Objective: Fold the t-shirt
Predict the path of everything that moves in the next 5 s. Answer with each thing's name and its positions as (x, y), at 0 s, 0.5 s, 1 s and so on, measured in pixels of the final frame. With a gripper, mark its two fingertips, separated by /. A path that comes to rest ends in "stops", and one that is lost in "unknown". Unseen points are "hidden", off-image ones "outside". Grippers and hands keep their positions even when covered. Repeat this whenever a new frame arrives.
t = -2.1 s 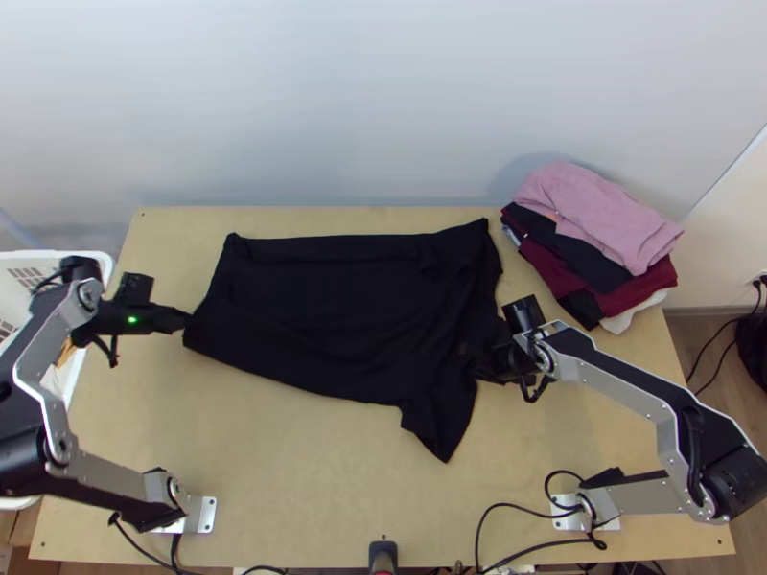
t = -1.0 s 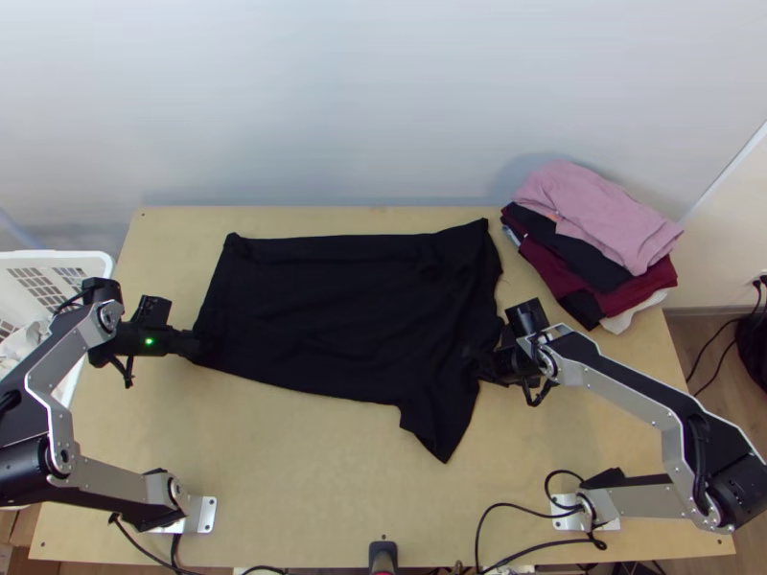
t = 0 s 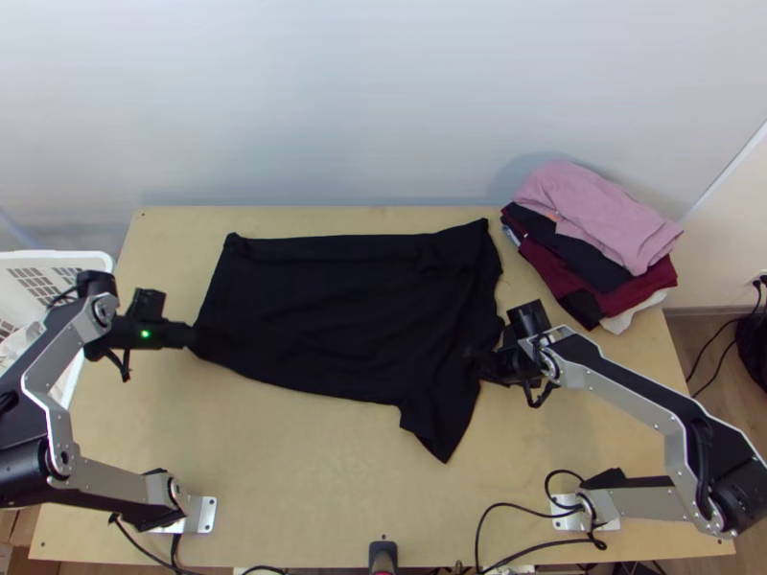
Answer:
black t-shirt: (366, 320) (370, 289) (338, 238) (343, 195) (336, 121) (345, 253) (354, 386) (360, 430) (360, 390) (360, 371) (358, 367)
robot's left gripper: (205, 331)/(205, 331) (187, 273)/(187, 273) (116, 204)/(160, 189) (60, 119)/(109, 95) (32, 59)/(85, 30) outside outside/(15, 274) (148, 334)/(192, 322) (177, 299)/(214, 284) (197, 254)/(203, 251) (202, 258)/(202, 258)
robot's right gripper: (473, 369)/(473, 369) (506, 306)/(506, 306) (540, 205)/(540, 205) (577, 72)/(577, 72) (606, 20)/(606, 20) outside (717, 266)/(717, 266) (526, 312)/(526, 312) (491, 269)/(491, 269) (481, 241)/(481, 241) (482, 245)/(482, 245)

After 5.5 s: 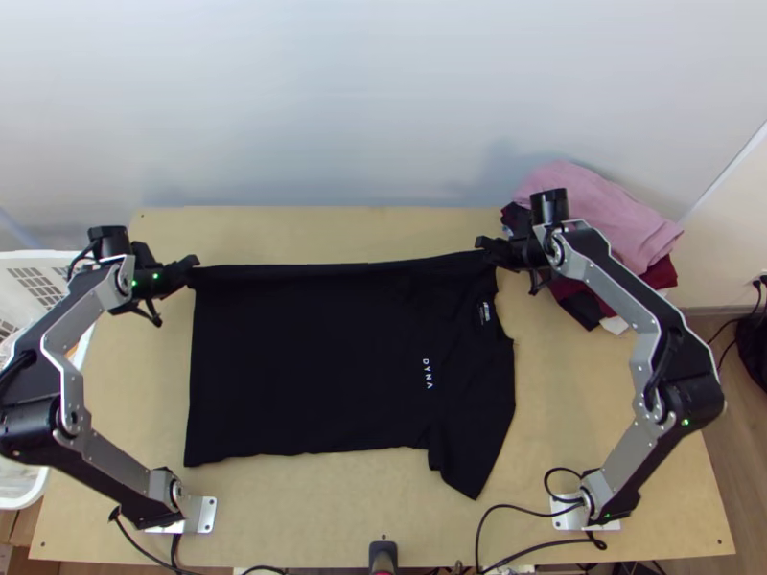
robot's left gripper: (193, 276)/(193, 276) (194, 302)/(199, 299) (198, 324)/(198, 324) (166, 321)/(166, 321) (161, 317)/(161, 317) (161, 317)/(161, 317) (172, 348)/(172, 348) (184, 439)/(184, 439) (194, 462)/(194, 462) (195, 461)/(195, 461) (190, 455)/(190, 455)
robot's right gripper: (487, 256)/(487, 256) (487, 293)/(487, 293) (493, 313)/(493, 313) (515, 369)/(515, 369) (516, 424)/(516, 424) (504, 429)/(504, 429) (500, 423)/(500, 423) (498, 422)/(498, 422) (498, 422)/(498, 422) (497, 420)/(497, 420) (509, 415)/(509, 415)

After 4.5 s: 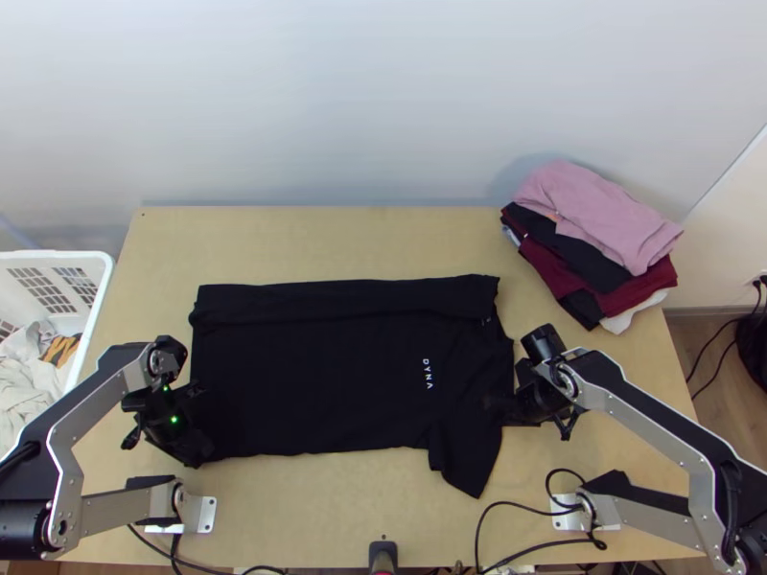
black t-shirt: (356, 371) (359, 367) (362, 362) (364, 357) (360, 340) (356, 323) (350, 319) stops
robot's left gripper: (195, 461)/(195, 461) (190, 455)/(190, 455) (191, 428)/(191, 428) (195, 389)/(195, 389) (197, 347)/(197, 347) (199, 312)/(199, 312) (204, 294)/(204, 294) (210, 297)/(210, 297) (216, 299)/(216, 299) (189, 296)/(189, 296) (195, 319)/(195, 319)
robot's right gripper: (497, 420)/(497, 420) (509, 415)/(509, 415) (505, 417)/(505, 417) (499, 379)/(499, 379) (499, 338)/(499, 338) (498, 302)/(498, 302) (488, 276)/(488, 276) (485, 273)/(485, 273) (483, 275)/(483, 275) (497, 241)/(497, 241) (499, 256)/(499, 256)

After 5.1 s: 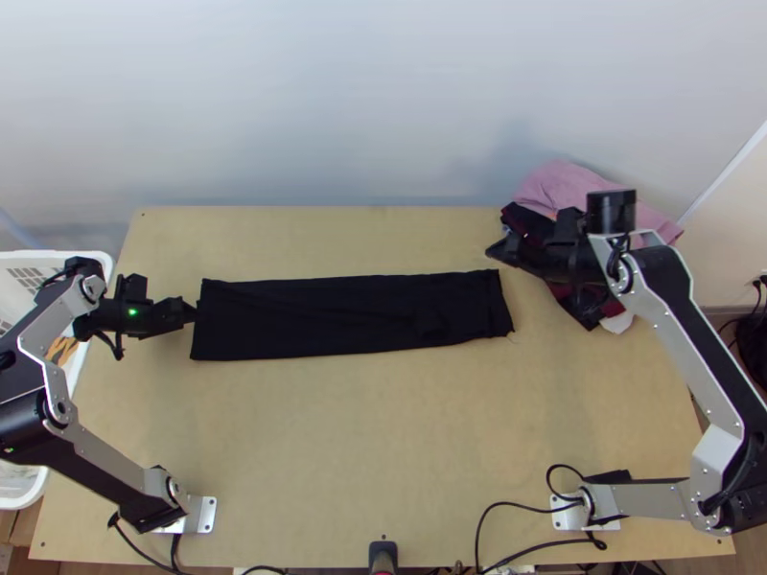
black t-shirt: (349, 314) (351, 314) (354, 314) (296, 321) (271, 319) (305, 310) (321, 314) (329, 314) (333, 312) stops
robot's left gripper: (195, 319)/(195, 319) (220, 312)/(220, 312) (247, 314)/(247, 314) (142, 335)/(142, 335) (195, 294)/(195, 294) (287, 279)/(287, 279) (327, 282)/(327, 282) (358, 293)/(358, 293) (391, 248)/(391, 248) (303, 181)/(303, 181) (133, 132)/(133, 132)
robot's right gripper: (501, 253)/(501, 253) (504, 245)/(504, 245) (508, 241)/(508, 241) (511, 253)/(511, 253) (510, 258)/(510, 258) (514, 259)/(514, 259) (513, 265)/(513, 265) (504, 282)/(504, 282) (478, 307)/(478, 307) (423, 285)/(423, 285) (398, 281)/(398, 281)

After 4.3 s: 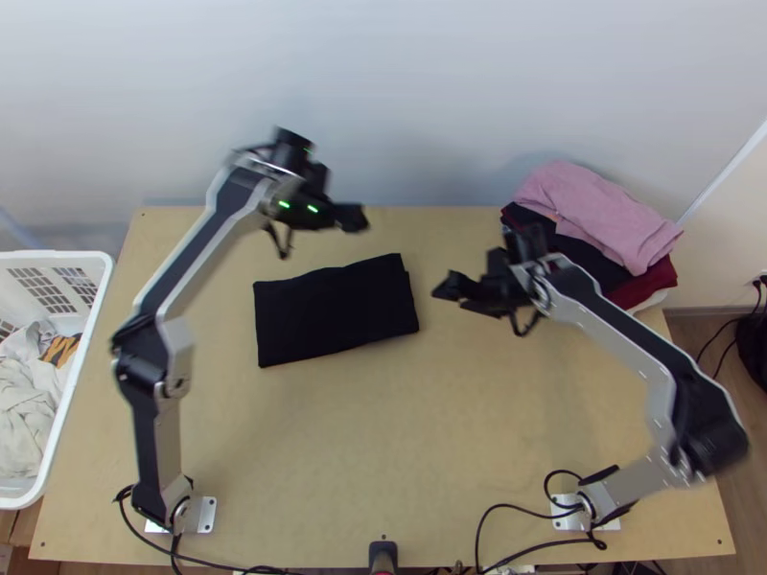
black t-shirt: (334, 310) (334, 310) (334, 310) (322, 314) (343, 295) (491, 176) (582, 113) (593, 121) (597, 147) (600, 173) (603, 191)
robot's left gripper: (355, 223)/(355, 223) (194, 139)/(194, 139) (72, 152)/(72, 152) (20, 181)/(20, 181) (12, 189)/(12, 189) (12, 194)/(12, 194) (10, 197)/(10, 197) (10, 199)/(10, 199) (10, 199)/(10, 199) (18, 197)/(18, 197) (29, 194)/(29, 194)
robot's right gripper: (445, 295)/(445, 295) (404, 278)/(404, 278) (385, 290)/(385, 290) (351, 303)/(351, 303) (369, 263)/(369, 263) (479, 154)/(479, 154) (598, 64)/(598, 64) (599, 84)/(599, 84) (592, 113)/(592, 113) (628, 152)/(628, 152) (642, 188)/(642, 188)

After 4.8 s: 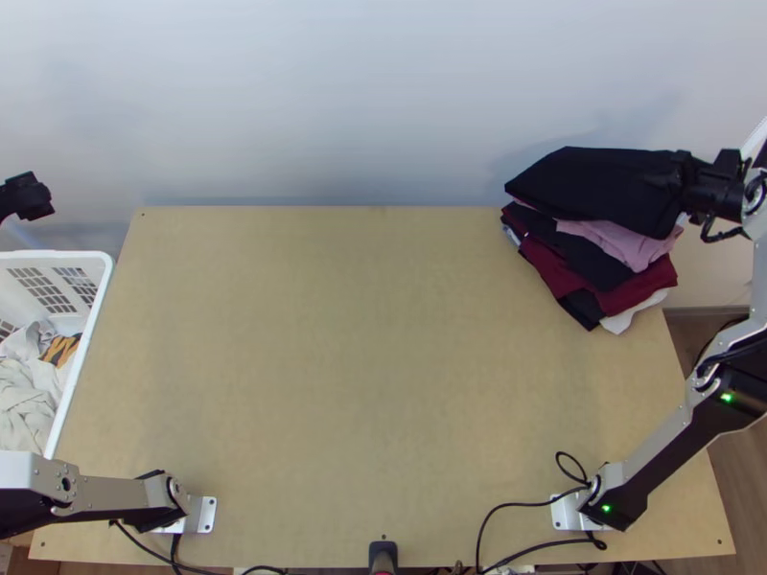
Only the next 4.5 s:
black t-shirt: (603, 188) (602, 195) (602, 203) (602, 209) stops
robot's left gripper: (25, 195)/(25, 195) (33, 195)/(33, 195) (45, 190)/(45, 190) (45, 188)/(45, 188) (49, 183)/(49, 183) (50, 182)/(50, 182) (39, 184)/(39, 184) outside outside (99, 347)/(99, 347)
robot's right gripper: (640, 176)/(640, 176) (664, 214)/(664, 214) (750, 181)/(750, 181) (638, 163)/(638, 163) (636, 204)/(636, 204) (635, 134)/(635, 134) (605, 163)/(605, 163) outside outside (603, 335)/(603, 335)

